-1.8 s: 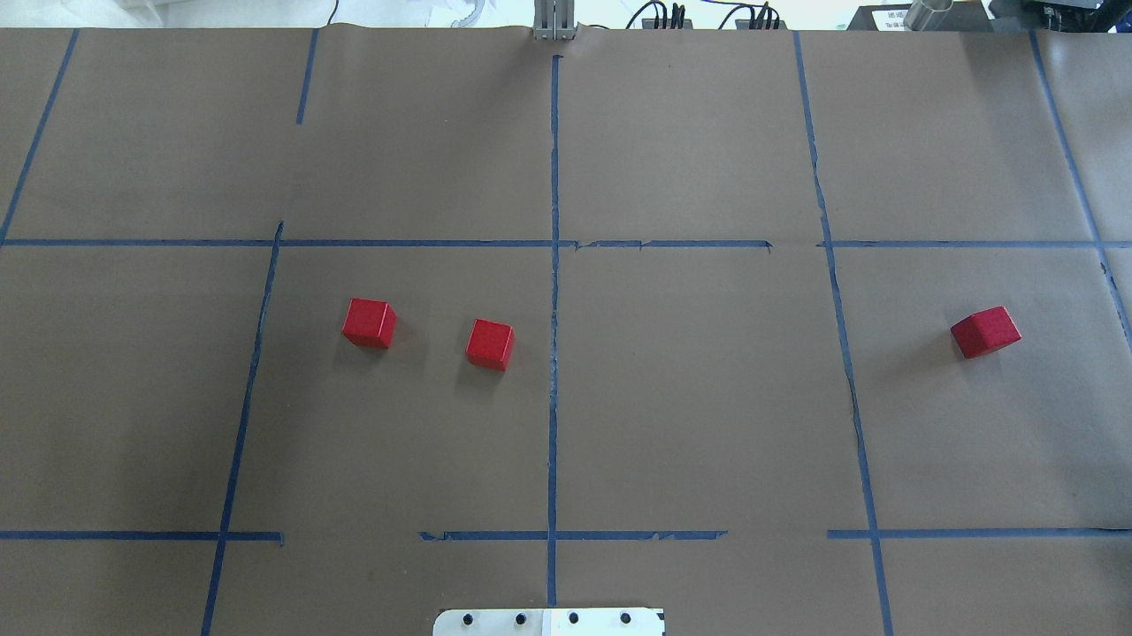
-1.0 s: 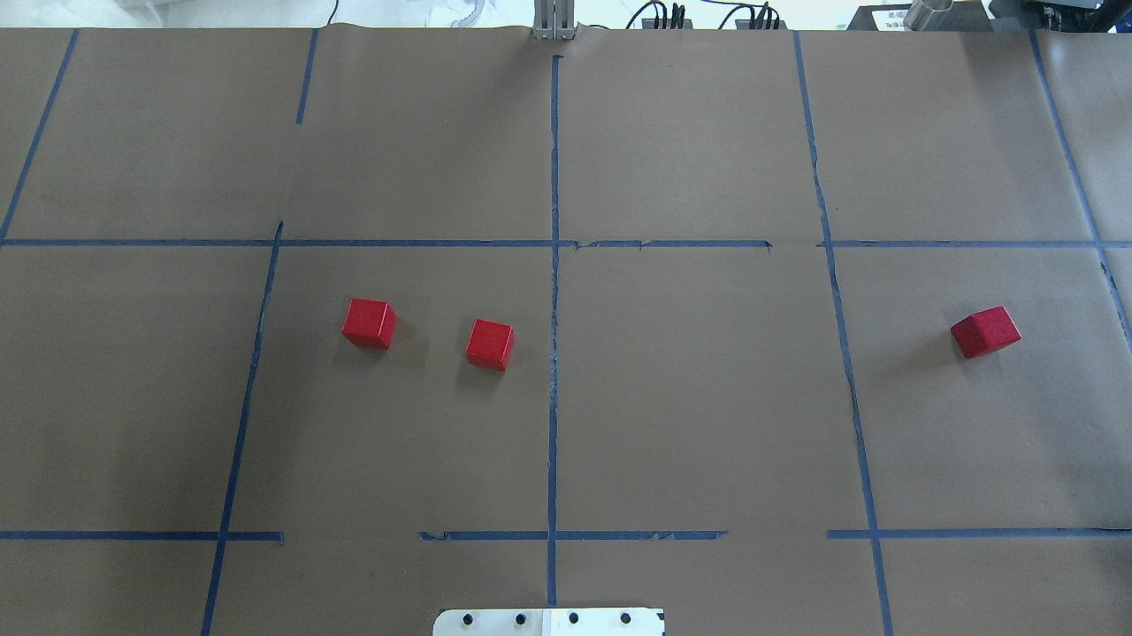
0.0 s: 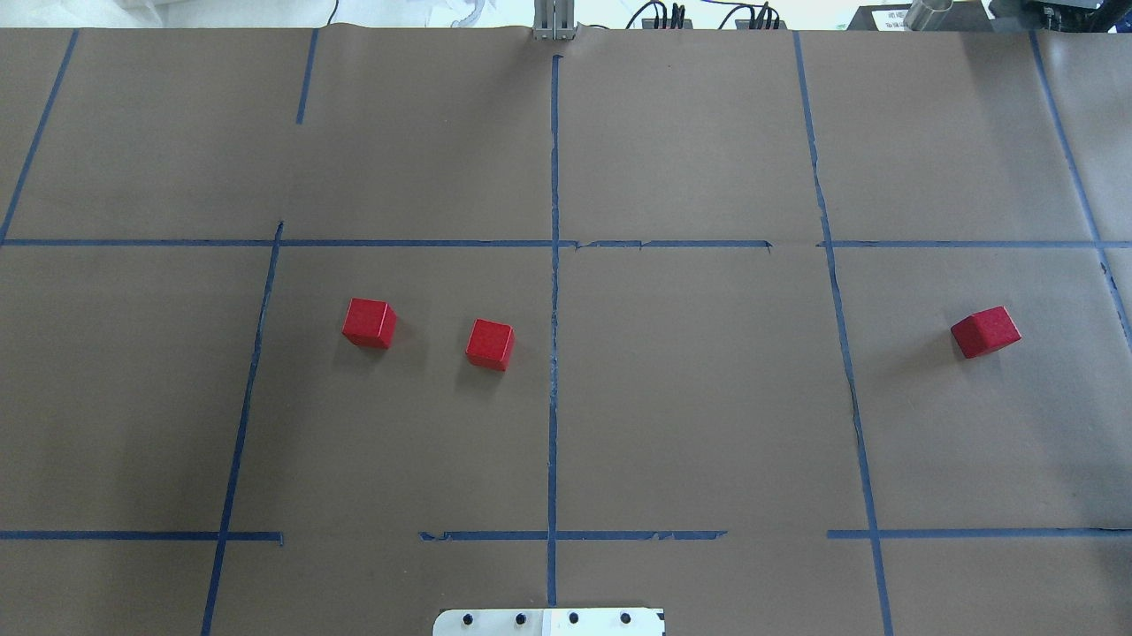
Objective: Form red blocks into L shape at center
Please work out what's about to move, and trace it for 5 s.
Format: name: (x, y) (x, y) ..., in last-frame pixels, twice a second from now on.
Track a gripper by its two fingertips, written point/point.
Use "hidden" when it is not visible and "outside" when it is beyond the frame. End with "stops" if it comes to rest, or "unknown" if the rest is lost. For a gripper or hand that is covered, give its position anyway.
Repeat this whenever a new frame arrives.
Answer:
red block: (985, 332) (985, 332) (985, 332) (985, 332) (985, 332) (882, 337) (776, 341) (668, 353) (582, 380) (561, 397) (557, 407)
robot's right gripper: outside outside (1015, 327)/(1074, 308) (958, 342)/(1015, 323) (959, 344)/(1011, 327) (963, 343)/(997, 332) (822, 320)/(859, 315) (638, 363)/(678, 365) (557, 387)/(597, 391) (542, 402)/(582, 407) (538, 413)/(578, 417)

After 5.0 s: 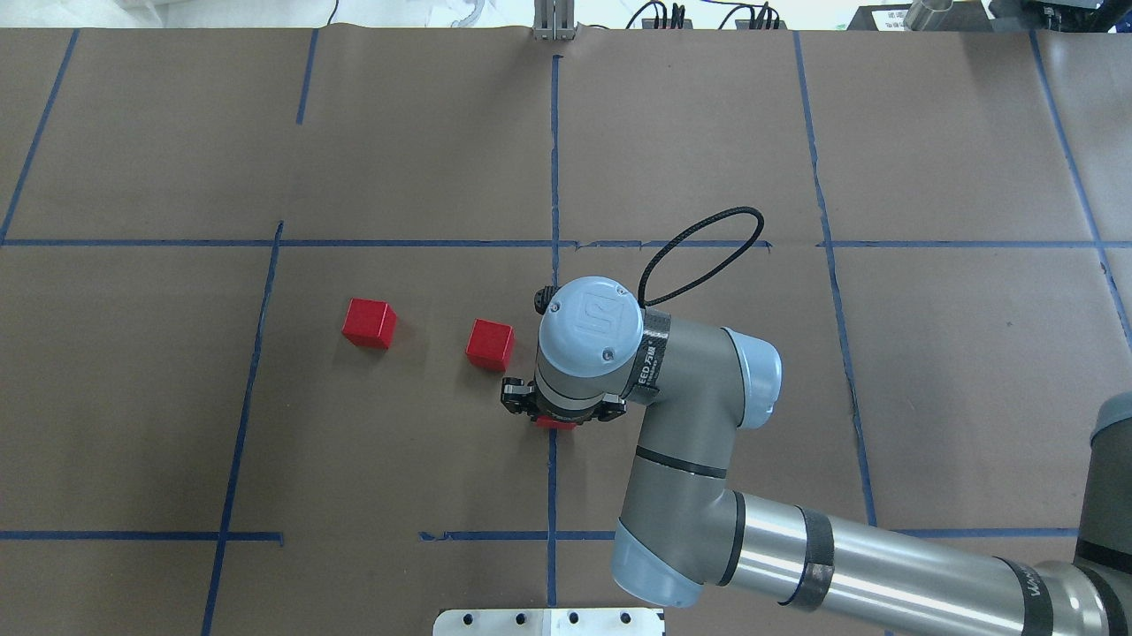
red block: (490, 345) (490, 345) (490, 345) (490, 345) (490, 345) (490, 345) (490, 345) (490, 345) (490, 345) (496, 347) (518, 355)
robot's left gripper: outside outside outside (69, 263)/(134, 281) (337, 331)/(404, 349) (416, 341)/(481, 357) (445, 339)/(510, 352) (452, 339)/(515, 352) (457, 339)/(513, 351) (471, 341)/(509, 348) (508, 331)/(548, 333)
robot's right gripper: (538, 414)/(578, 417) (531, 414)/(581, 418) (525, 385)/(595, 392) (655, 323)/(727, 337) (773, 317)/(845, 326) (787, 321)/(859, 329) stops

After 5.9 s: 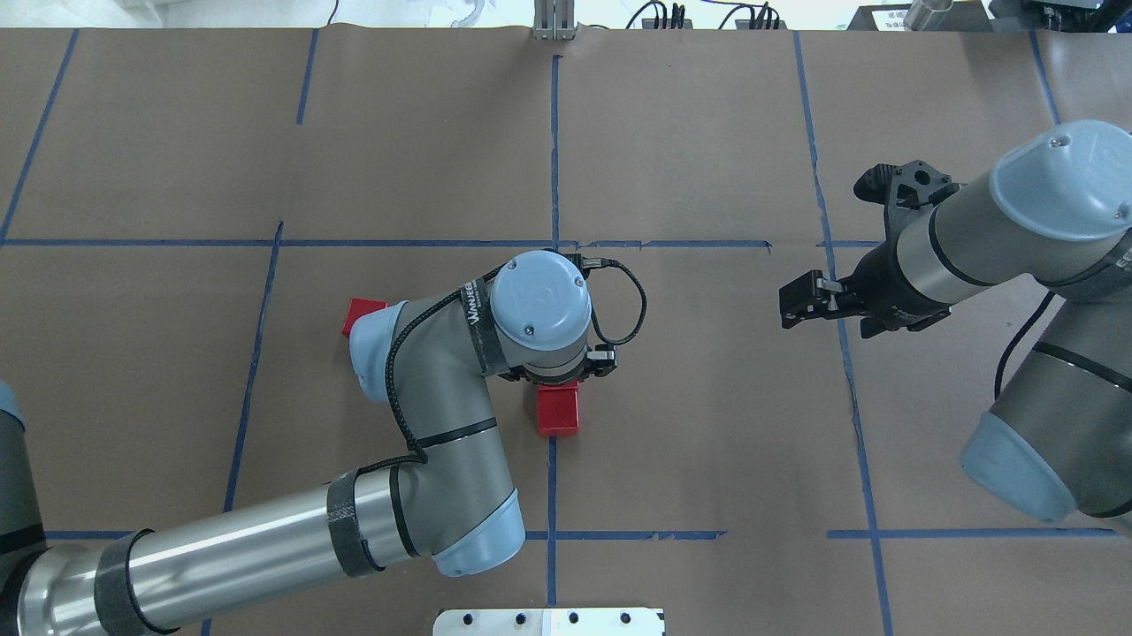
red block: (368, 323) (368, 323) (368, 323) (368, 323) (368, 323) (368, 323) (368, 323) (368, 323) (370, 324) (376, 323) (408, 331)
robot's left gripper: (535, 375)/(574, 373) (534, 376)/(574, 374) (529, 374)/(582, 373) (505, 334)/(574, 330) (399, 276)/(464, 283) (343, 281)/(409, 290) (329, 301)/(394, 308) (333, 307)/(395, 313) (339, 315)/(392, 320) (355, 318)/(394, 320) (393, 327)/(434, 316)

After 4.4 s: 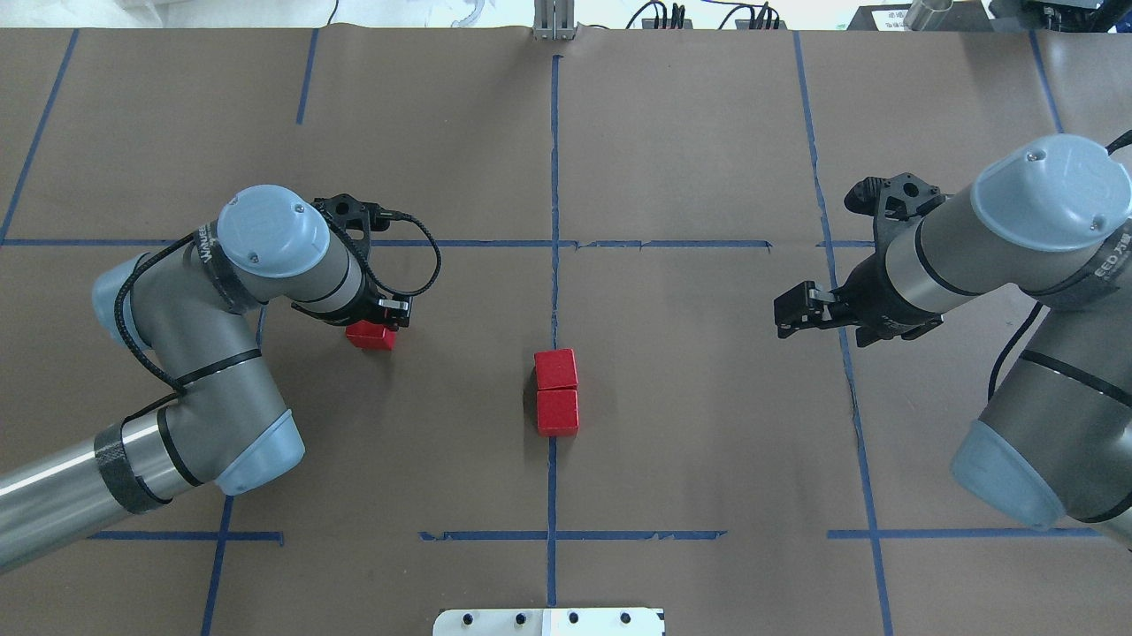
red block: (371, 325) (389, 318) (459, 365) (477, 367) (493, 367) (507, 366) (509, 369) (513, 376) stops
robot's left gripper: (351, 319)/(389, 323) (382, 319)/(423, 312) (431, 367)/(463, 340) (467, 386)/(478, 346) (480, 385)/(484, 345) (497, 382)/(499, 343) (498, 385)/(501, 347) (502, 393)/(504, 355) (503, 398)/(505, 359) (502, 408)/(506, 349) (507, 396)/(513, 328)

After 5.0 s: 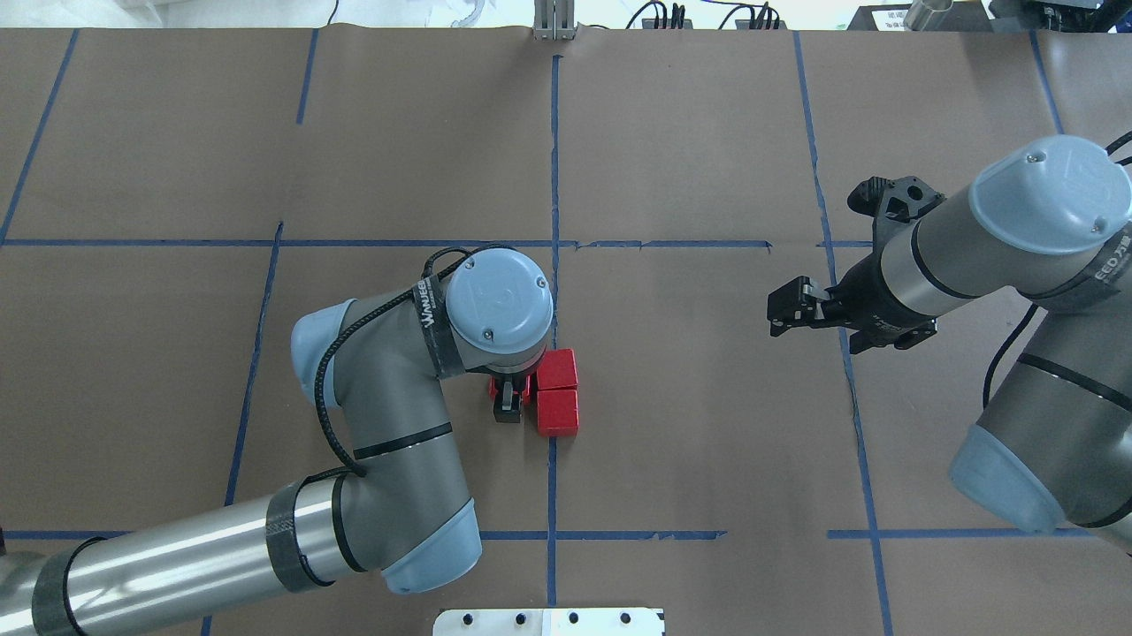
robot's left gripper: (506, 394)/(513, 325) (419, 376)/(454, 307) (242, 366)/(318, 328) (47, 296)/(140, 294) outside outside outside outside outside outside outside
robot's right gripper: (776, 330)/(848, 345) (795, 322)/(867, 339) (868, 319)/(943, 329) (995, 317)/(1073, 322) outside outside outside outside stops

